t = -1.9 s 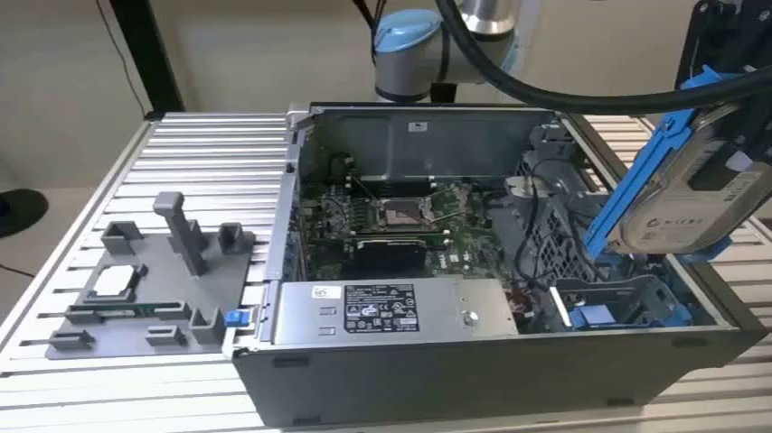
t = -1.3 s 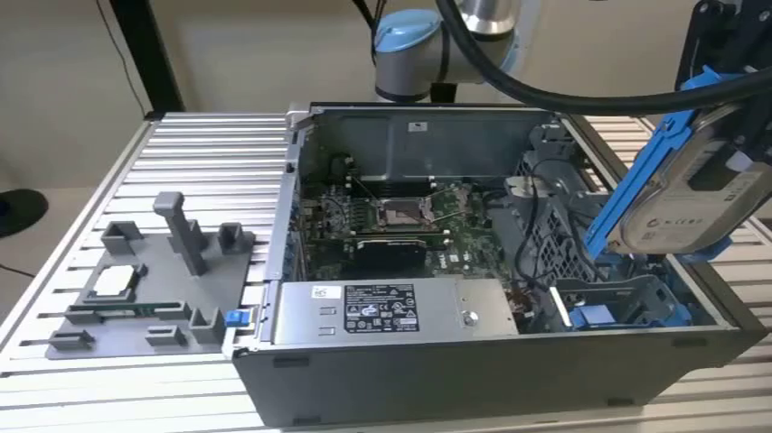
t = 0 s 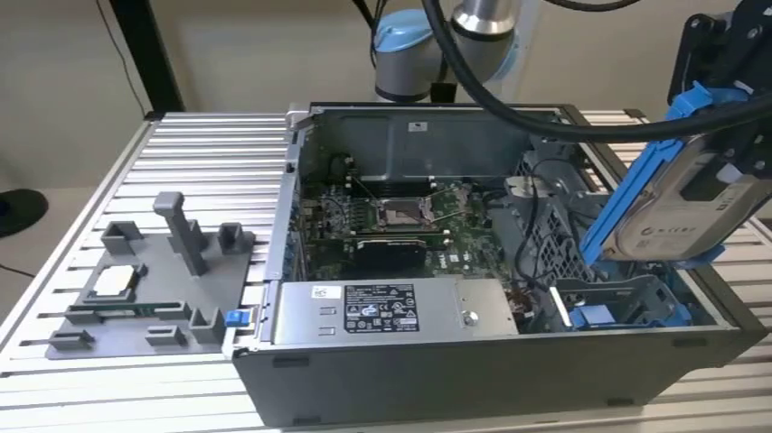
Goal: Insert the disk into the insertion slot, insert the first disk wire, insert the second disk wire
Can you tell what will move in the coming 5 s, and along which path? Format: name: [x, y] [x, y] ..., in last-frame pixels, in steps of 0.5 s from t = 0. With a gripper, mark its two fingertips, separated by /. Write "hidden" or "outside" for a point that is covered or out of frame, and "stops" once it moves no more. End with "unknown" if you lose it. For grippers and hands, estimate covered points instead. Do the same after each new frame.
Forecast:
hard disk in blue caddy: [685, 188] [680, 197] [676, 206] [673, 215] [667, 223] [660, 232] [654, 239] [652, 242] [649, 245] stops
gripper: [682, 184]/[682, 184] [675, 194]/[675, 194] [671, 203]/[671, 203] [670, 211]/[670, 211] [665, 220]/[665, 220] [657, 228]/[657, 228] [650, 235]/[650, 235] [644, 243]/[644, 243] stops

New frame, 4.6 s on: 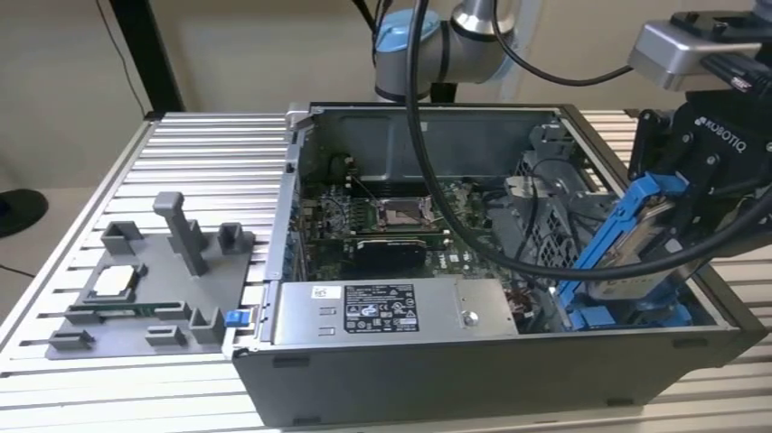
hard disk in blue caddy: [645, 249] [647, 247] [649, 244] [650, 242] [650, 241] [650, 242] [646, 245] [641, 248] [637, 252] [633, 256] [627, 262]
gripper: [640, 249]/[640, 249] [645, 242]/[645, 242] [655, 237]/[655, 237] [657, 237]/[657, 237] [648, 237]/[648, 237] [650, 238]/[650, 238] [646, 240]/[646, 240] [642, 243]/[642, 243] [640, 245]/[640, 245] [635, 250]/[635, 250] [630, 254]/[630, 254]

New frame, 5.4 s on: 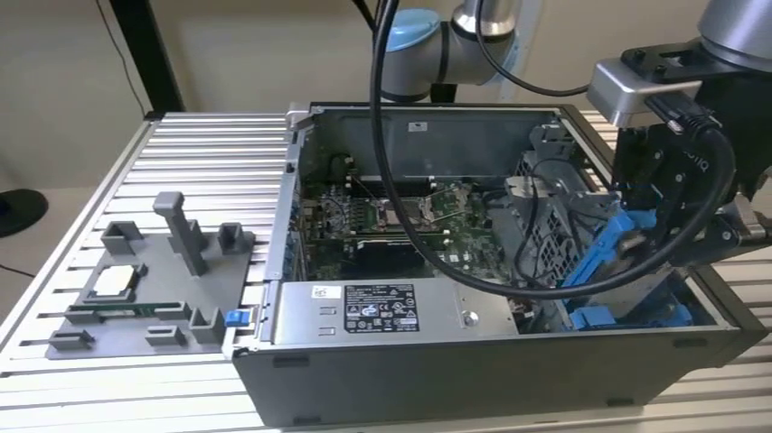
hard disk in blue caddy: [619, 274] [593, 309] [583, 324] stops
gripper: [611, 211]/[666, 286] [612, 208]/[667, 284] [614, 205]/[670, 280] [615, 198]/[671, 271] [618, 191]/[673, 261] [623, 192]/[678, 262] [621, 192]/[675, 261] [616, 192]/[668, 262] [632, 235]/[632, 235] stops

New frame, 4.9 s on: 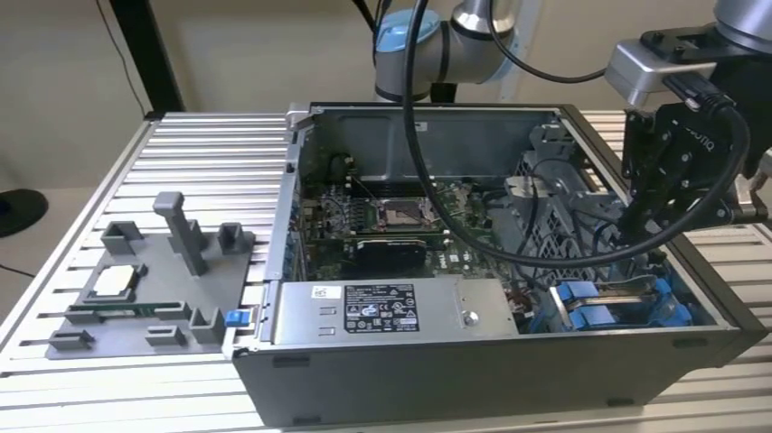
gripper: [630, 233]/[630, 233] [630, 233]/[630, 233] [630, 233]/[630, 233] [633, 238]/[633, 238] [642, 243]/[642, 243] [646, 247]/[646, 247] [644, 253]/[644, 253] [641, 259]/[641, 259] stops

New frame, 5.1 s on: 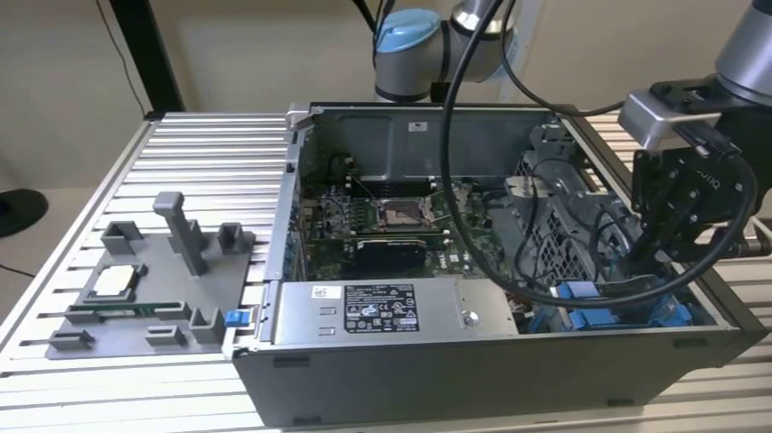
gripper: [641, 263]/[641, 263] [639, 266]/[639, 266] [639, 268]/[639, 268] [638, 270]/[638, 270] [638, 272]/[638, 272] [637, 273]/[637, 273] [637, 274]/[637, 274] stops

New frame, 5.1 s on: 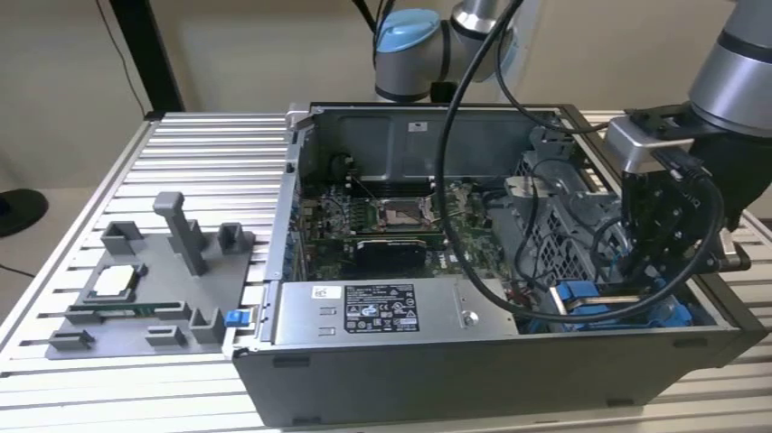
gripper: [632, 280]/[632, 280] [630, 281]/[630, 281] [641, 268]/[641, 268] [649, 256]/[649, 256] [663, 254]/[663, 254] [661, 237]/[683, 261] [650, 214]/[711, 278] [654, 213]/[714, 278] [647, 210]/[705, 276] [644, 209]/[699, 275] [646, 213]/[702, 281]

